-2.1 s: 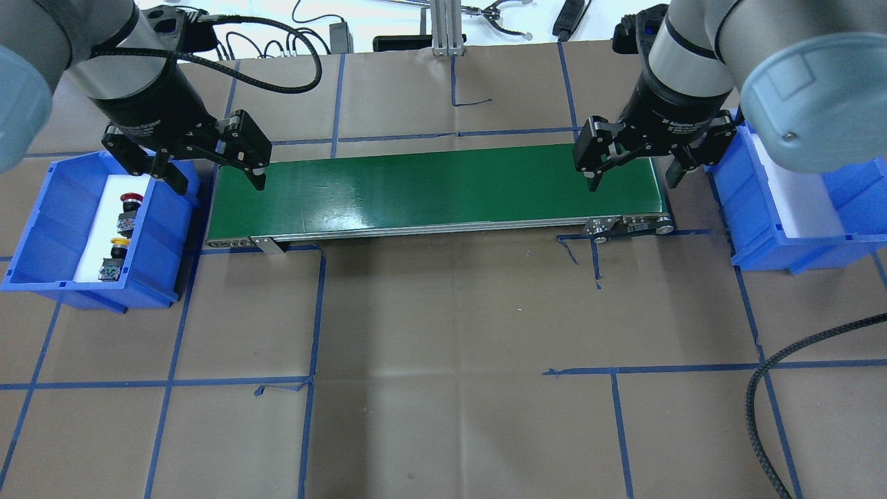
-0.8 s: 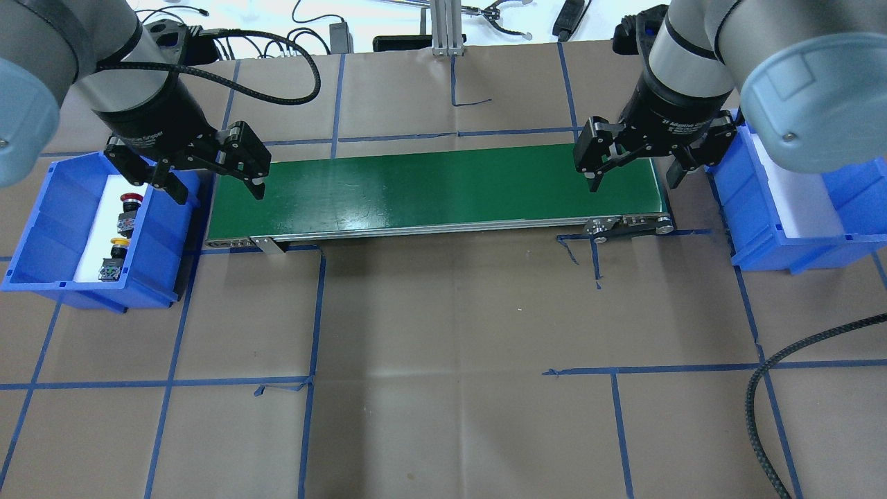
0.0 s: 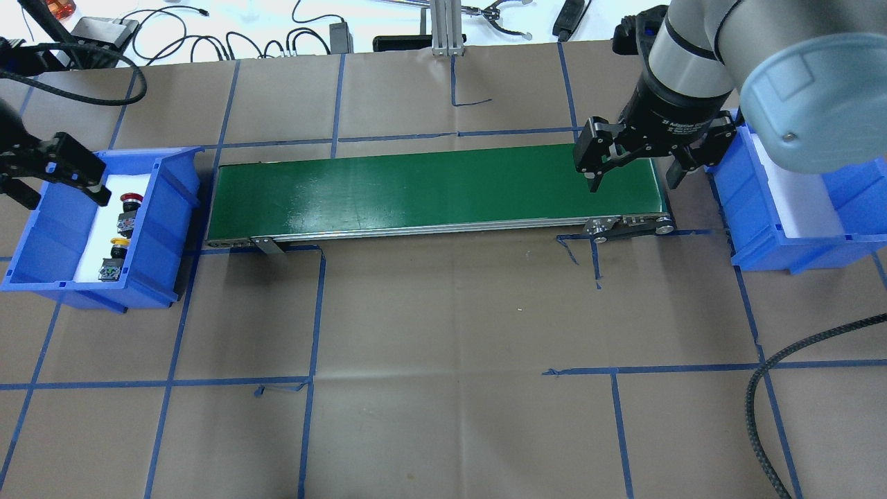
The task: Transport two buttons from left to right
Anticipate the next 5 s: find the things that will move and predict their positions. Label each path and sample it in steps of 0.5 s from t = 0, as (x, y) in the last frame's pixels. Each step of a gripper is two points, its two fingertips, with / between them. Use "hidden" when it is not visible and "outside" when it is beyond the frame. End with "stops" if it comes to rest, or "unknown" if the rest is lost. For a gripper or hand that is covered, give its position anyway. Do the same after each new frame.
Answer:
yellow-capped push button: (115, 259) (115, 259) (115, 259) (115, 259) (115, 259) (115, 259) (115, 259) (115, 259) (110, 251) (73, 221) (79, 182)
robot's left gripper: (49, 202)/(115, 198) outside/(45, 228) outside/(52, 248) (30, 249)/(83, 252) (57, 256)/(107, 259) (75, 259)/(123, 261) (87, 264)/(134, 266) (95, 264)/(138, 265) (106, 257)/(128, 258) (65, 224)/(87, 223) (50, 193)/(74, 192)

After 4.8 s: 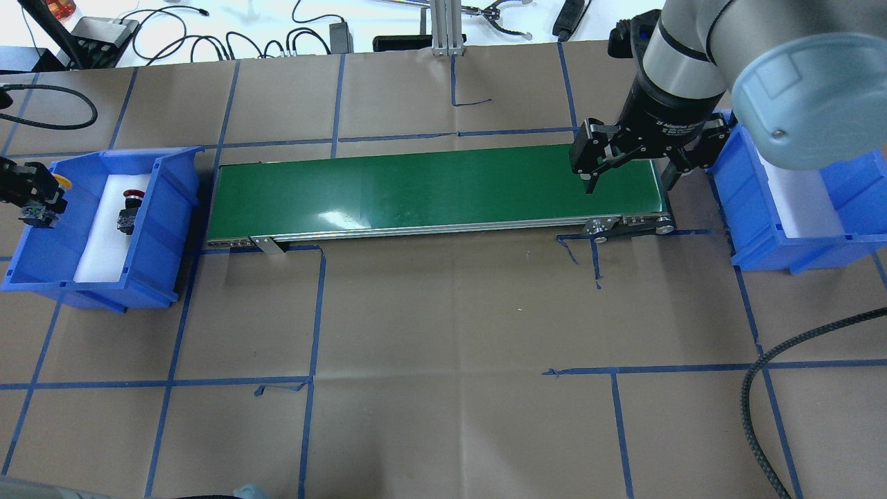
yellow-capped push button: (47, 201) (128, 152) (222, 153) (249, 169) (273, 187) (287, 191) (304, 196) (313, 197) (327, 195) (342, 193) (351, 193)
robot's left gripper: (38, 209)/(62, 208) (106, 159)/(132, 158) (213, 157)/(238, 154) (251, 182)/(275, 178) (265, 195)/(288, 191) (280, 197)/(302, 194) (259, 177)/(307, 169) (228, 136)/(285, 129) (180, 125)/(241, 119) (82, 137)/(140, 135) (22, 170)/(75, 170)

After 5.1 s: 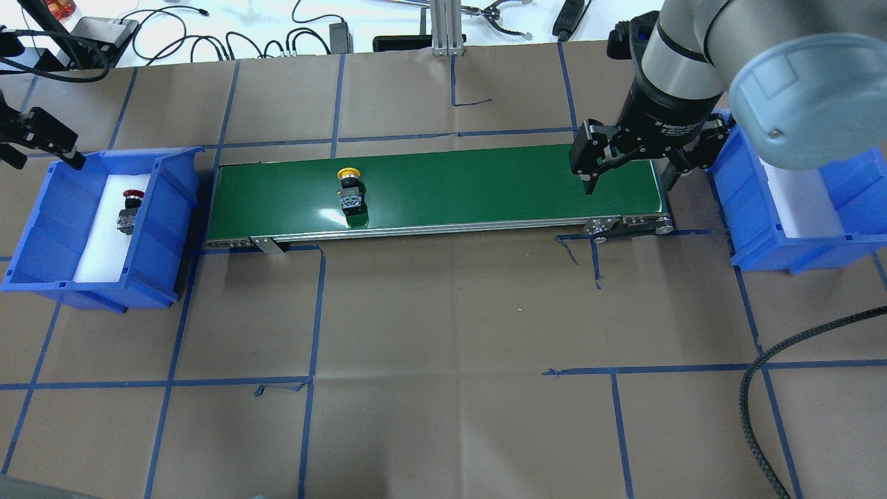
yellow-capped push button: (352, 193) (368, 191) (376, 191) (393, 190) (407, 188) (418, 187) (432, 187) (443, 186) (453, 186) (467, 185) (480, 183)
red-capped push button: (130, 211) (130, 211) (130, 211) (130, 211) (130, 211) (129, 211) (125, 204) (96, 183) (57, 164) (120, 140) (193, 142)
robot's left gripper: (22, 173)/(75, 173) (48, 183)/(97, 184) (83, 200)/(128, 201) (103, 210)/(147, 211) (109, 208)/(152, 209) (120, 206)/(142, 207) (119, 200)/(137, 201) (88, 178)/(108, 179) (34, 154)/(57, 155) (92, 127)/(115, 129) (193, 129)/(216, 129)
robot's right gripper: (590, 188)/(661, 185) (590, 188)/(661, 186) (590, 188)/(661, 186) (589, 188)/(660, 186) (590, 189)/(661, 187) (590, 189)/(661, 187) (590, 189)/(661, 187) (590, 188)/(661, 186) (579, 178)/(645, 176) (568, 162)/(629, 161) (572, 167)/(633, 167)

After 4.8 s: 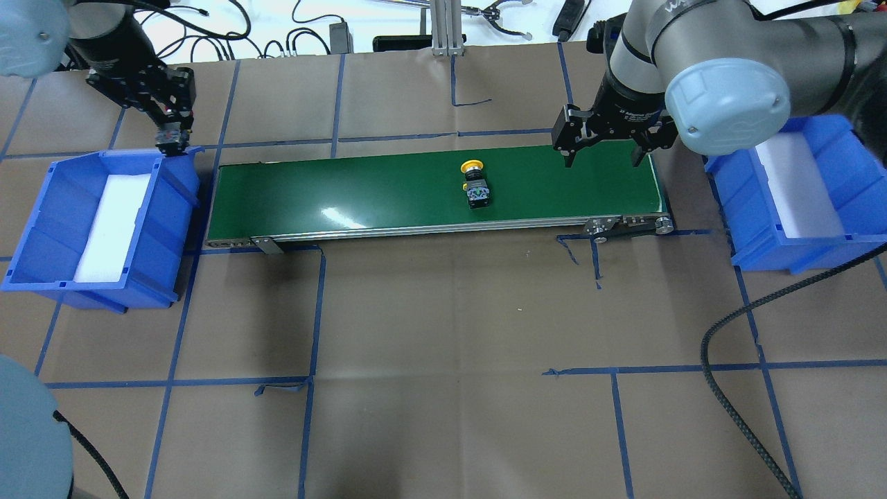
yellow-capped push button: (475, 183) (488, 182) (501, 182) (515, 181) (528, 180) (541, 179) (551, 178) (562, 177) (589, 156) (698, 106) (754, 143)
red-capped push button: (173, 132) (224, 157) (262, 178) (270, 185) (280, 187) (294, 187) (305, 186) (317, 186) (327, 184) (338, 184) (349, 183)
robot's left gripper: (156, 122)/(179, 123) (228, 150)/(250, 150) (254, 172)/(275, 172) (258, 177)/(278, 178) (239, 163)/(285, 166) (219, 139)/(272, 141) (190, 136)/(254, 136) (169, 161)/(240, 161) (175, 178)/(246, 177) (181, 170)/(251, 167) (177, 168)/(248, 166)
robot's right gripper: (570, 162)/(631, 161) (572, 174)/(632, 174) (564, 170)/(621, 171) (547, 163)/(601, 166) (539, 161)/(590, 166) (536, 167)/(586, 171) (535, 175)/(583, 179) (544, 181)/(578, 184) (570, 161)/(595, 162) (705, 106)/(733, 106) (833, 141)/(863, 140)

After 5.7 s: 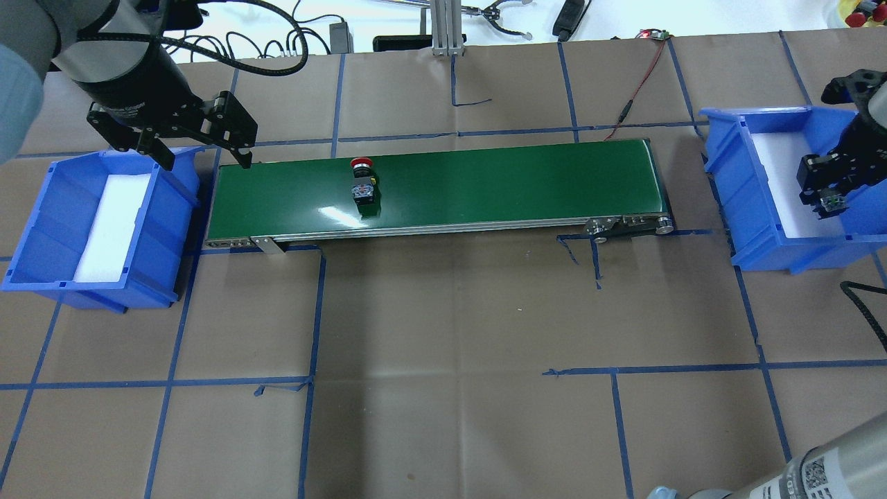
yellow-capped push button: (825, 195) (810, 211) (807, 213) (801, 214) stops
red-capped push button: (364, 182) (374, 181) (381, 180) (394, 179) (406, 178) (416, 178) (426, 177) (436, 176) (447, 176) (456, 175) (466, 175)
robot's left gripper: (176, 165)/(247, 162) (179, 167)/(249, 164) (190, 173)/(260, 171) (193, 172)/(263, 172) (193, 171)/(263, 171) stops
robot's right gripper: (806, 199)/(833, 198) (793, 215)/(818, 213) (788, 217)/(813, 215) (779, 210)/(830, 205) (794, 190)/(849, 184) (819, 148)/(885, 139) (726, 138)/(792, 129) (617, 143)/(675, 135) (578, 162)/(637, 159) (574, 177)/(632, 175) (573, 186)/(630, 184)

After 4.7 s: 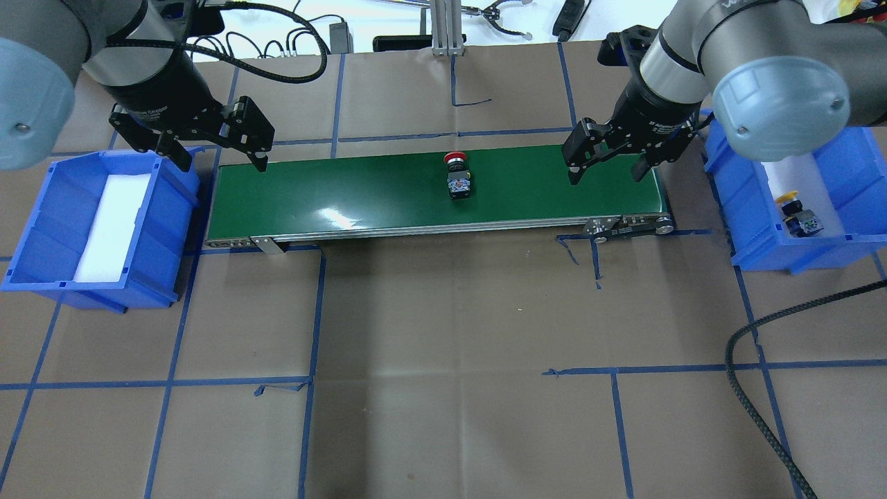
red-capped push button: (459, 175) (470, 175) (481, 174) (493, 173) (505, 173) (517, 172) (529, 171) (541, 171) (550, 169) (565, 168) (579, 164)
robot's right gripper: (574, 181)/(631, 180) (573, 185)/(630, 184) (589, 176)/(649, 175) (589, 177)/(649, 175) (579, 182)/(636, 180) (562, 175)/(616, 173) (551, 163)/(602, 162) (547, 158)/(597, 158) (543, 165)/(592, 166) (545, 167)/(591, 168) (568, 167)/(590, 166)

